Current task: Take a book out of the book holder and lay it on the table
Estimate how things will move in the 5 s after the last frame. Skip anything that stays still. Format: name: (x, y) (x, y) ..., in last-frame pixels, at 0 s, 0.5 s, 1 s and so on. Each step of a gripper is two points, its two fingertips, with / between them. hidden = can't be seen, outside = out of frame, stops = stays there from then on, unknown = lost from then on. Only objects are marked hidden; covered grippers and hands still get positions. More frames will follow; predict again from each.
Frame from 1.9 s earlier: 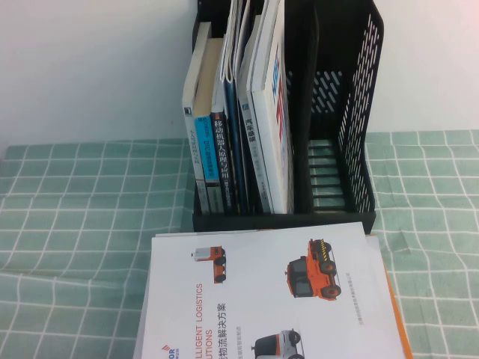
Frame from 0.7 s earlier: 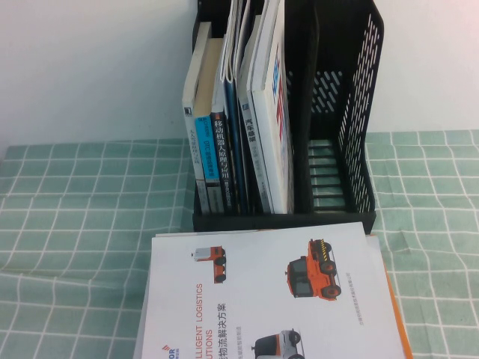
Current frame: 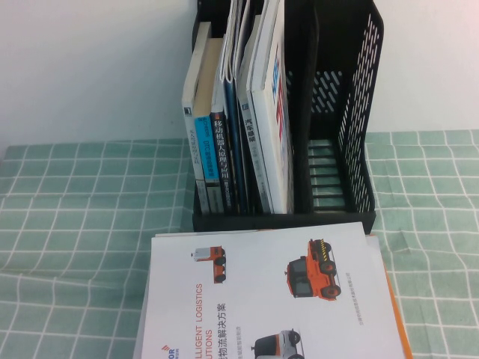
white and blue HEEC catalogue book: (274, 114) (274, 114) (274, 114) (274, 114) (272, 114) (265, 112) (265, 112) (267, 112) (280, 110) (296, 107) (305, 106)
robot's left gripper: outside (16, 256)/(16, 256) (101, 121)/(101, 121) (257, 139)/(257, 139) (295, 125)/(295, 125) (260, 104)/(260, 104) (264, 107)/(264, 107) (272, 109)/(272, 109) (268, 99)/(268, 99) (253, 98)/(253, 98) (288, 108)/(288, 108)
robot's right gripper: outside outside outside outside (379, 162)/(379, 162) (301, 154)/(303, 152) (260, 149)/(279, 125) (247, 134)/(270, 112) (261, 150)/(285, 130) (287, 156)/(312, 140) (292, 138)/(318, 121)

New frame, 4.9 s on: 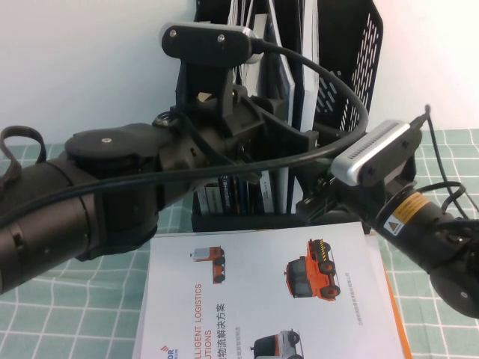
white and blue HEEC catalogue book: (304, 106) (310, 103) (322, 102) (346, 92) (369, 104) (345, 153) (303, 180) (280, 209) (266, 225) (271, 250) (282, 281)
robot's left gripper: (290, 108)/(290, 108) (283, 107)/(283, 107) (279, 106)/(279, 106) (269, 82)/(269, 82) outside (209, 44)/(209, 44) (289, 218)/(289, 218) (272, 138)/(272, 138) (277, 139)/(277, 139) (292, 156)/(292, 156) (301, 167)/(301, 167)
robot's right gripper: (286, 147)/(311, 130) (306, 132)/(333, 114) (314, 139)/(329, 131) (362, 72)/(380, 62) (403, 56)/(416, 41) (339, 144)/(345, 129) (298, 230)/(299, 214) (286, 207)/(288, 191) (245, 190)/(245, 176) (239, 266)/(237, 252) (234, 313)/(232, 277)

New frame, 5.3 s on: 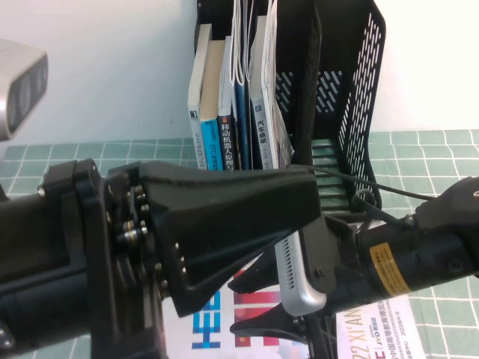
robot's left gripper: (315, 191)/(315, 191) (293, 247)/(293, 247) (112, 230)/(112, 230) (151, 226)/(151, 226) (176, 250)/(176, 250) (186, 252)/(186, 252) (186, 252)/(186, 252) (196, 214)/(196, 214) (51, 171)/(51, 171) (22, 331)/(22, 331) (124, 283)/(124, 283)
robot's right gripper: (233, 330)/(231, 292) (320, 141)/(323, 135) outside outside (394, 340)/(394, 340) outside outside (287, 258)/(287, 258) (419, 235)/(419, 235) outside outside

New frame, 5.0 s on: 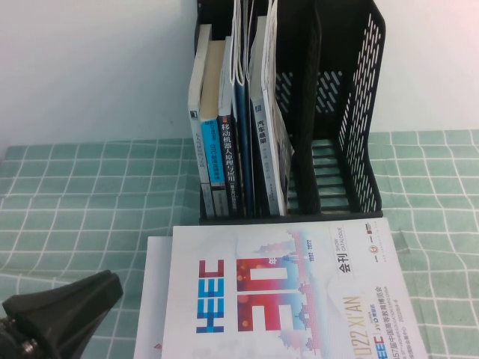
robot's left gripper: (124, 283)/(124, 283) (129, 294)/(129, 294) (126, 295)/(126, 295) (35, 299)/(35, 299) (18, 318)/(18, 318) outside outside outside stops

